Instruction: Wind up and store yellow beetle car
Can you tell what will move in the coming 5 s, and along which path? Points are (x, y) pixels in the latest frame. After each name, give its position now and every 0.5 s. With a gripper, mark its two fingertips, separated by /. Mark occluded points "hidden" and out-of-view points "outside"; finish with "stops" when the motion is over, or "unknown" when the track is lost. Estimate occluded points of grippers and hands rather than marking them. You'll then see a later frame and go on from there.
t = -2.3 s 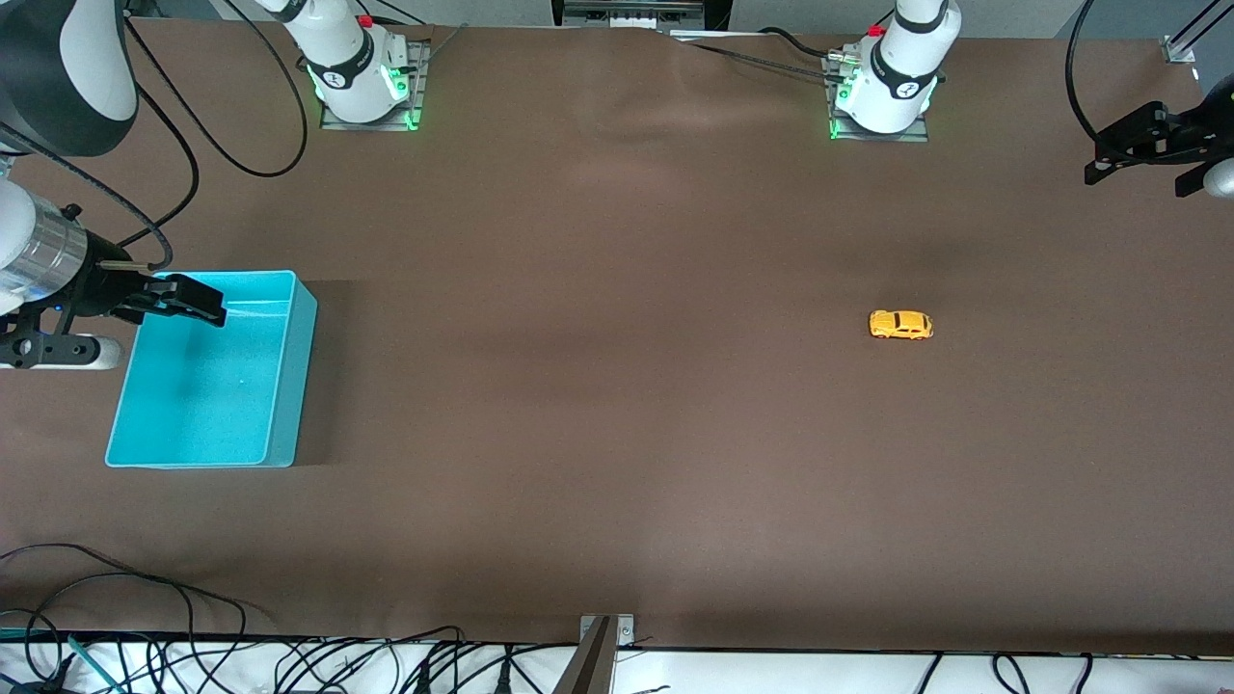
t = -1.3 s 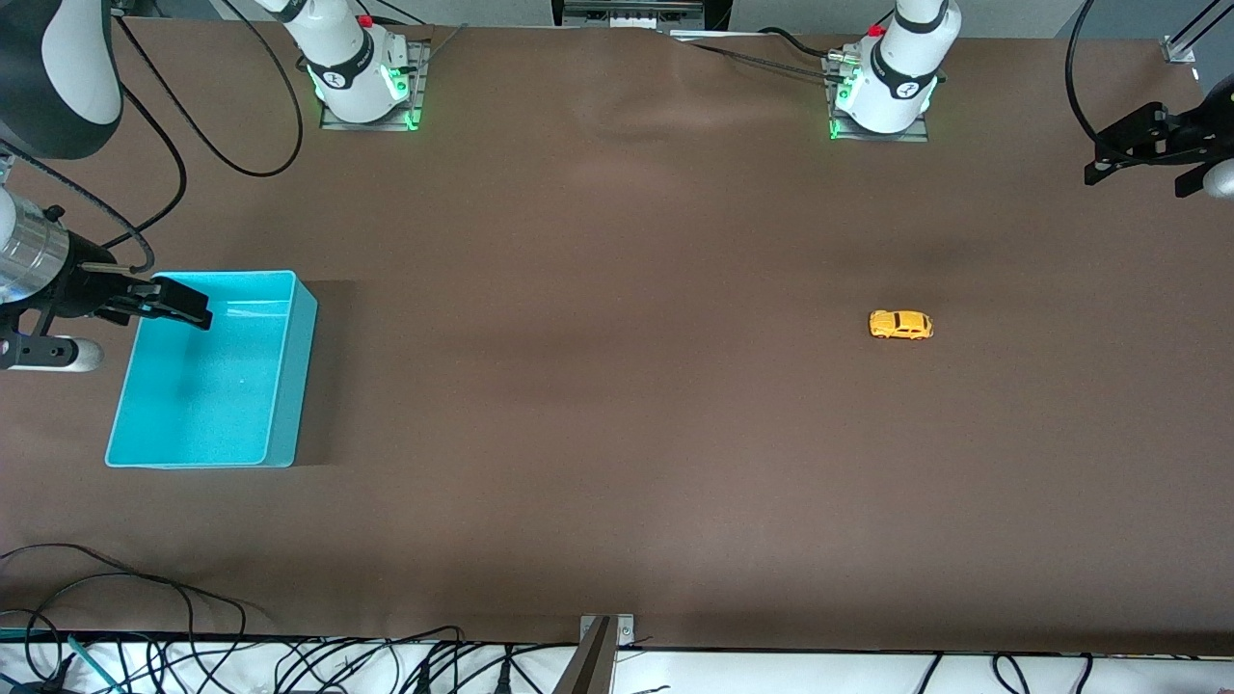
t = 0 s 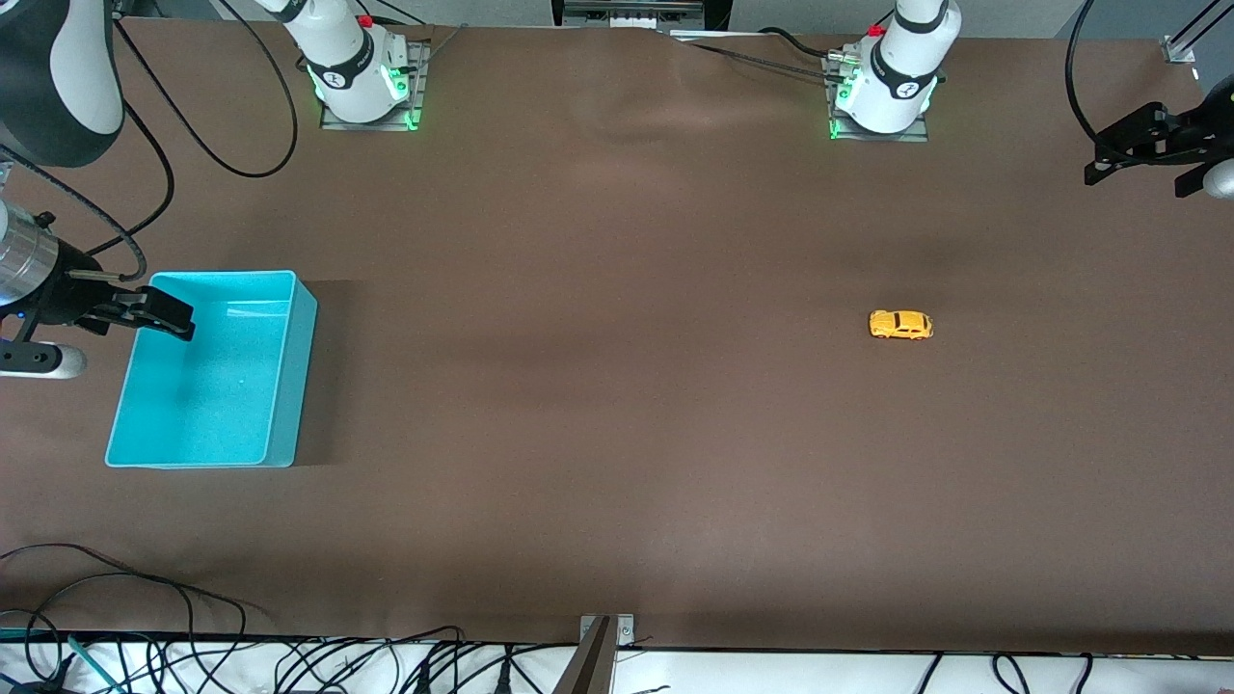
robot's left gripper: (1090, 175)/(1173, 187) (1090, 175)/(1173, 187) (1090, 175)/(1173, 187) (1090, 175)/(1173, 187) (1090, 175)/(1173, 187) (1079, 174)/(1162, 188) (1037, 201)/(1110, 213) (1014, 249)/(1078, 256) (970, 284)/(1028, 290) (936, 292)/(990, 298) (913, 281)/(962, 298)

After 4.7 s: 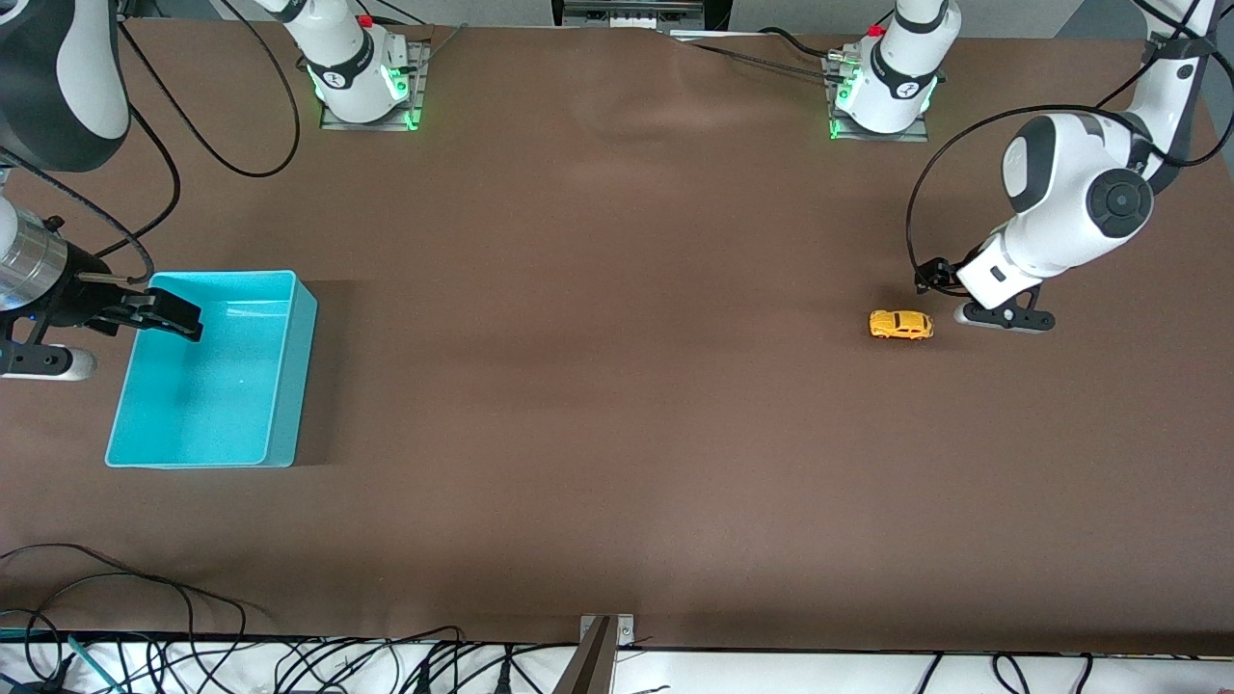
yellow beetle toy car: (900, 324) (900, 324) (900, 324) (900, 324) (900, 324) (900, 324) (900, 324) (901, 326) (906, 326) (929, 325) (958, 322)
robot's left gripper: (921, 287)/(973, 295) (913, 279)/(958, 306) (916, 285)/(942, 329) (923, 302)/(929, 349) (915, 302)/(919, 349) (910, 300)/(914, 346) (909, 313)/(911, 337) (909, 314)/(911, 336) (913, 314)/(914, 336) (936, 314)/(939, 336) (972, 311)/(973, 332)

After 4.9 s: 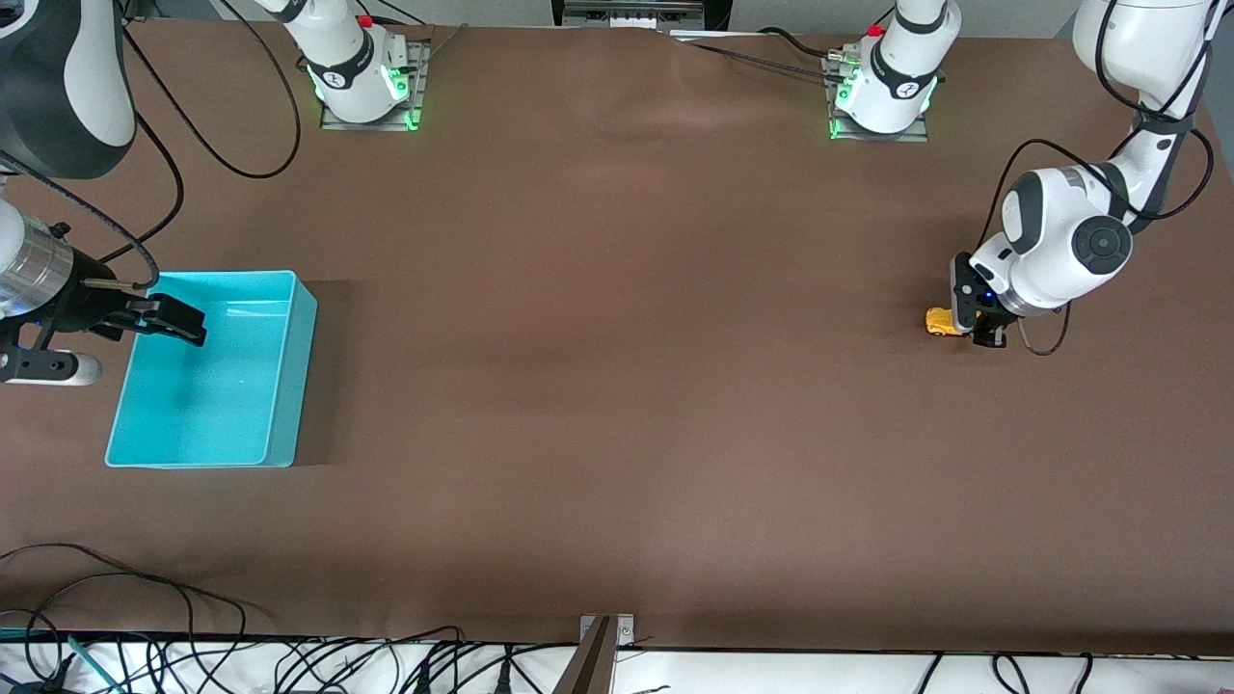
yellow beetle toy car: (956, 322) (963, 321) (971, 321) (978, 320) (978, 320) (978, 318) (921, 315) (826, 311) (646, 303) (500, 298) (425, 295)
robot's left gripper: (967, 312)/(968, 333) (988, 308)/(988, 330) (987, 308)/(989, 330) (987, 309)/(991, 330) (987, 309)/(990, 331) (987, 309)/(989, 331) (985, 296)/(991, 342) (985, 296)/(992, 342) (993, 303)/(1001, 349) (1015, 298)/(1027, 346) (1049, 277)/(1067, 328)

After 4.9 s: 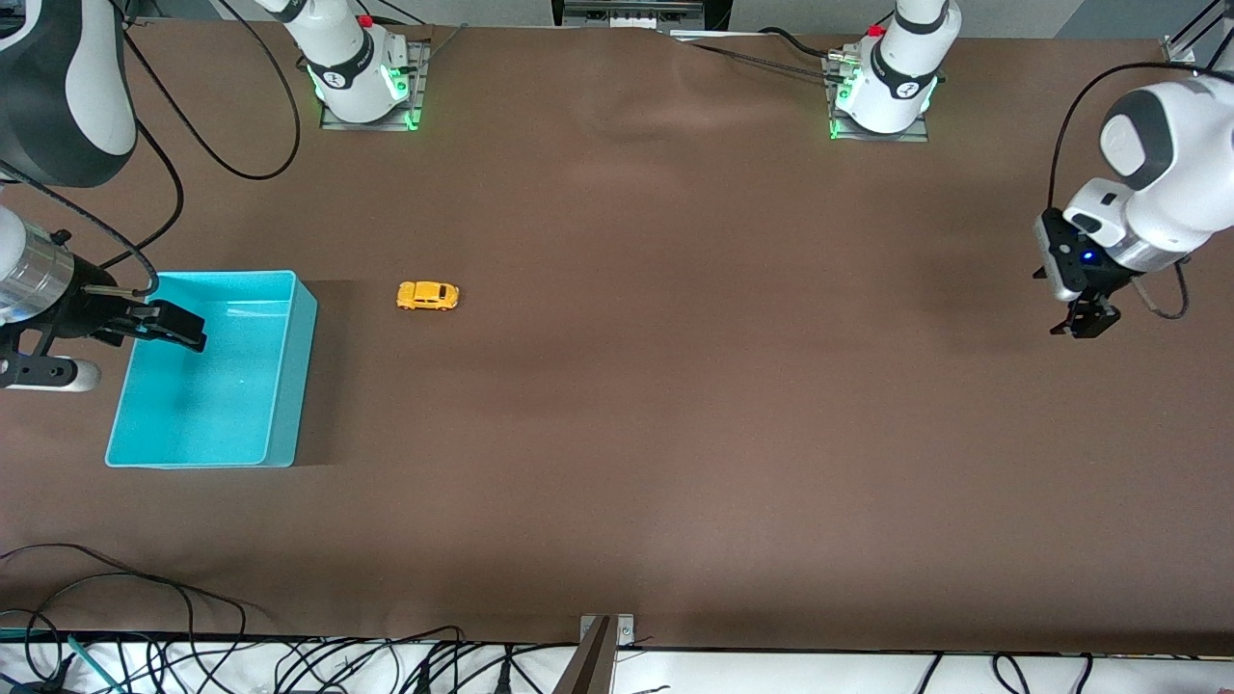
yellow beetle toy car: (428, 295) (415, 295) (415, 295) (415, 295) (415, 295) (415, 295) (415, 295) (413, 296) (391, 295) (356, 292) (273, 290)
robot's left gripper: (1039, 281)/(1056, 332) (1087, 260)/(1116, 317) (1140, 209)/(1188, 270) (1152, 150)/(1224, 204) (1105, 140)/(1188, 173) (1098, 140)/(1185, 161) (1104, 147)/(1193, 166) (1082, 164)/(1166, 186) (1072, 171)/(1154, 190) stops
robot's right gripper: (125, 339)/(199, 343) (151, 338)/(222, 334) (222, 350)/(277, 316) (319, 359)/(342, 306) (375, 336)/(387, 286) (412, 321)/(420, 274) (414, 313)/(421, 267) (415, 314)/(420, 268) (418, 307)/(421, 284) (372, 303)/(377, 278) (248, 298)/(262, 273)

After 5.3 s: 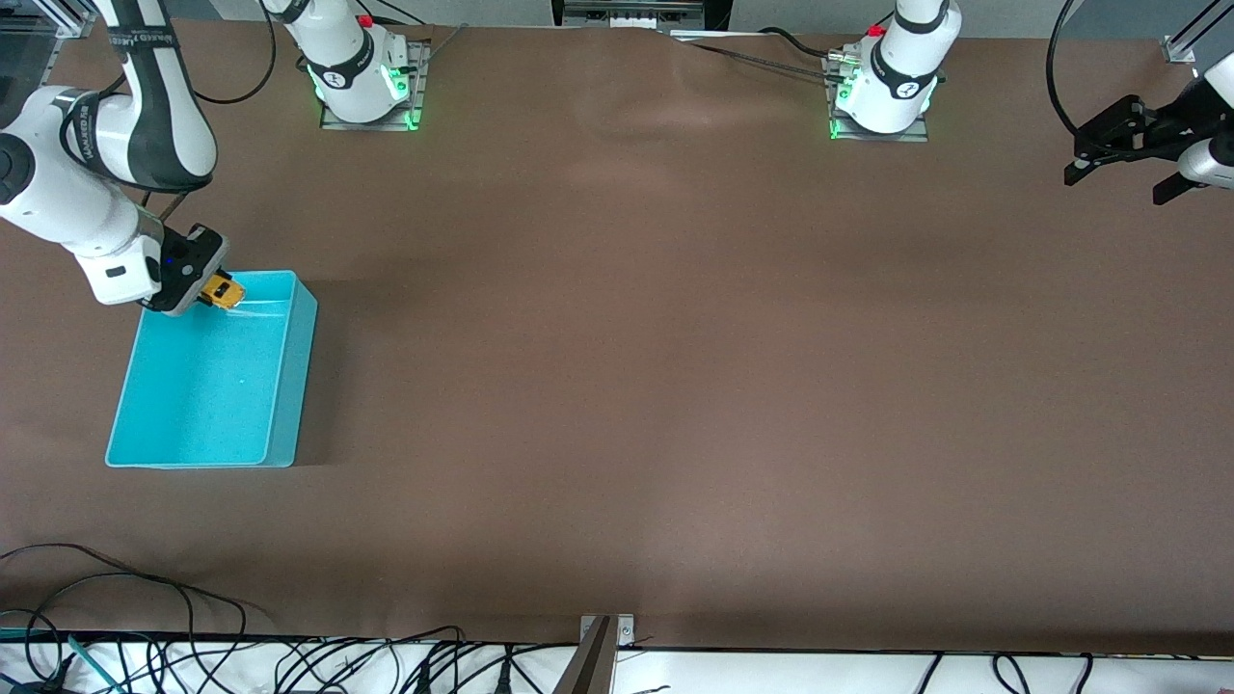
yellow beetle toy car: (216, 289) (216, 304) (217, 318) (224, 330) stops
robot's right gripper: (208, 301)/(225, 278) (215, 314)/(232, 292) (206, 329)/(224, 309) (216, 338)/(235, 320) (221, 338)/(239, 321) (209, 347)/(242, 317) (183, 353)/(221, 323) (158, 333)/(217, 309) (140, 303)/(208, 290) (130, 268)/(205, 262) (150, 266)/(223, 261)

